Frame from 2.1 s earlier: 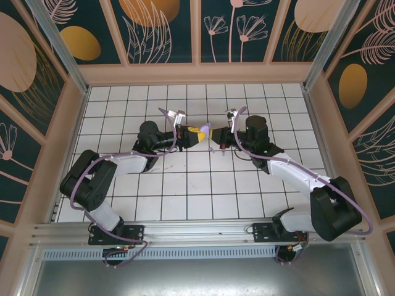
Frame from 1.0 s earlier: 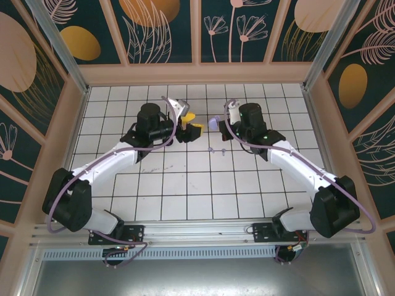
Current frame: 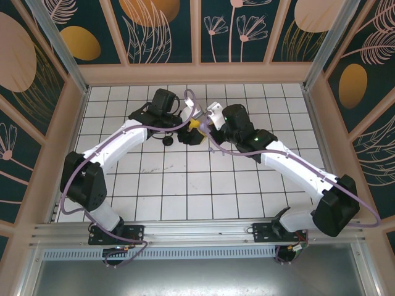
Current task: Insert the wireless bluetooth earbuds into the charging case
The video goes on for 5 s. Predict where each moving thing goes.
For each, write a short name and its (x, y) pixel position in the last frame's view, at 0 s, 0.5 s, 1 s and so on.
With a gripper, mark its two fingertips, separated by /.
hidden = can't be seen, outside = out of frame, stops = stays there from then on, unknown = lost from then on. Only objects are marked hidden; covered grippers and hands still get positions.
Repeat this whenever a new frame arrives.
purple charging case: (204, 126) (202, 126) (202, 125) (203, 125) (203, 125) (203, 126) (202, 125) (196, 120) (184, 111) (179, 102) (179, 103)
robot's left gripper: (201, 126)/(206, 137) (202, 127)/(205, 135) (205, 129)/(206, 132) (205, 126)/(207, 132) (204, 125)/(205, 129) (204, 125)/(205, 128) (202, 131)/(203, 133) (197, 125)/(198, 128) (184, 111)/(186, 114) (179, 105)/(182, 107) (180, 104)/(183, 106)
robot's right gripper: (212, 124)/(212, 124) (209, 124)/(210, 124) (210, 123)/(210, 123) (210, 123)/(210, 122) (210, 122)/(210, 122) (210, 121)/(216, 117) (224, 117)/(236, 112) (230, 144)/(241, 144) (230, 147)/(241, 148) (224, 132)/(236, 133) (222, 130)/(233, 131)

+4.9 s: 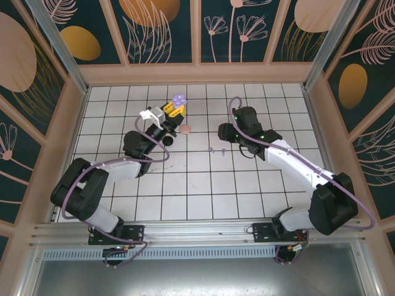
purple charging case: (179, 101) (178, 112) (176, 116) (173, 117) stops
robot's left gripper: (180, 103)/(183, 106) (180, 113)/(182, 116) (177, 118)/(179, 121) (174, 120)/(177, 123) stops
robot's right gripper: (222, 130)/(234, 131) (219, 129)/(229, 129) (210, 138)/(219, 138) (207, 146)/(216, 144) (204, 149)/(212, 147) (203, 151)/(212, 150) (204, 146)/(213, 145) (205, 149)/(212, 149) (205, 149)/(212, 149) stops

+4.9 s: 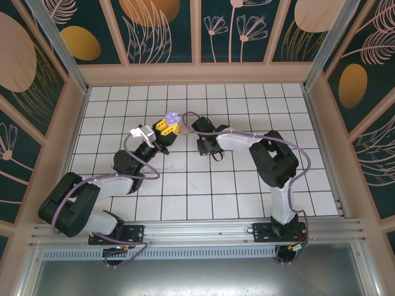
purple charging case: (172, 118) (174, 117) (179, 119) (184, 119) stops
robot's left gripper: (174, 120)/(177, 123) (175, 121)/(177, 124) (181, 122)/(183, 126) (185, 122)/(188, 126) (186, 119)/(188, 123) stops
robot's right gripper: (207, 149)/(209, 149) (212, 140)/(214, 140) (215, 106)/(218, 106) (201, 94)/(204, 93) (188, 107)/(191, 105) (184, 110)/(187, 109) (183, 112)/(186, 110) (182, 112)/(185, 111) (184, 112)/(185, 111) (183, 113)/(185, 112) (181, 115)/(183, 114)

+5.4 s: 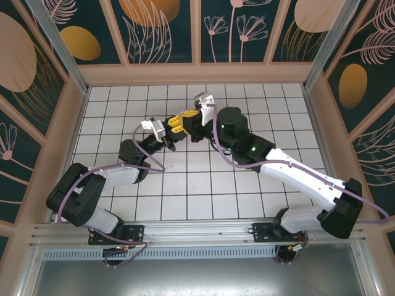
robot's right gripper: (182, 117)/(184, 115) (178, 119)/(190, 111) (208, 104)/(221, 102) (227, 125)/(239, 129) (226, 138)/(236, 141) (219, 144)/(228, 145) (220, 148)/(228, 149) (220, 148)/(227, 149) (220, 149)/(225, 149) (220, 149)/(224, 149) (220, 141)/(223, 142)

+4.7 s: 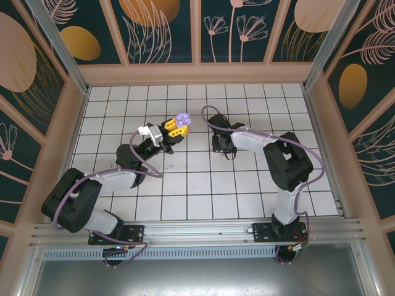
purple charging case: (183, 120) (183, 120) (184, 120) (188, 118) (193, 112) stops
purple earbud: (180, 120) (180, 120) (181, 121) (185, 119) (190, 113) stops
robot's left gripper: (184, 122)/(186, 126) (184, 122)/(186, 126) (184, 122)/(186, 126) (189, 121)/(191, 125) (193, 115)/(195, 118) stops
robot's right gripper: (220, 148)/(224, 148) (220, 141)/(223, 141) (220, 117)/(223, 117) (214, 95)/(218, 96) (205, 93)/(209, 93) (200, 97)/(203, 98) (198, 99)/(201, 99) (196, 101)/(199, 101) (195, 103)/(197, 103) stops

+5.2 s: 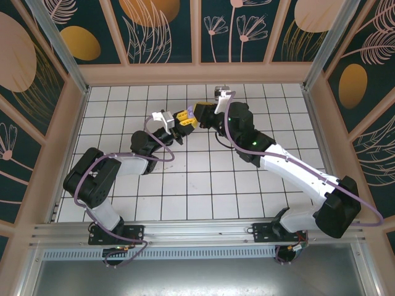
purple charging case: (193, 112) hidden hidden (194, 113) (197, 121) (198, 123) (200, 124) (203, 119) (209, 116) hidden hidden
purple earbud: (191, 112) hidden hidden (192, 113) (195, 121) (196, 123) hidden hidden hidden hidden hidden
purple earbud: hidden hidden hidden (197, 115) (200, 123) (201, 125) hidden hidden hidden hidden hidden
robot's left gripper: (195, 114)/(197, 117) (195, 114)/(197, 117) (195, 113)/(197, 117) (195, 115)/(197, 119) (198, 124)/(200, 127) (199, 126)/(201, 129) (200, 123)/(201, 127) (201, 118)/(203, 119) (208, 119)/(210, 119) (209, 129)/(212, 128) (206, 136)/(211, 134)
robot's right gripper: (195, 105)/(198, 105) (192, 107)/(197, 106) (189, 103)/(201, 101) (207, 95)/(219, 96) (202, 102)/(204, 102) (196, 112)/(197, 112) (212, 113)/(212, 113) (234, 127)/(235, 128) (237, 133)/(239, 134) (240, 131)/(242, 132) (236, 129)/(245, 132)

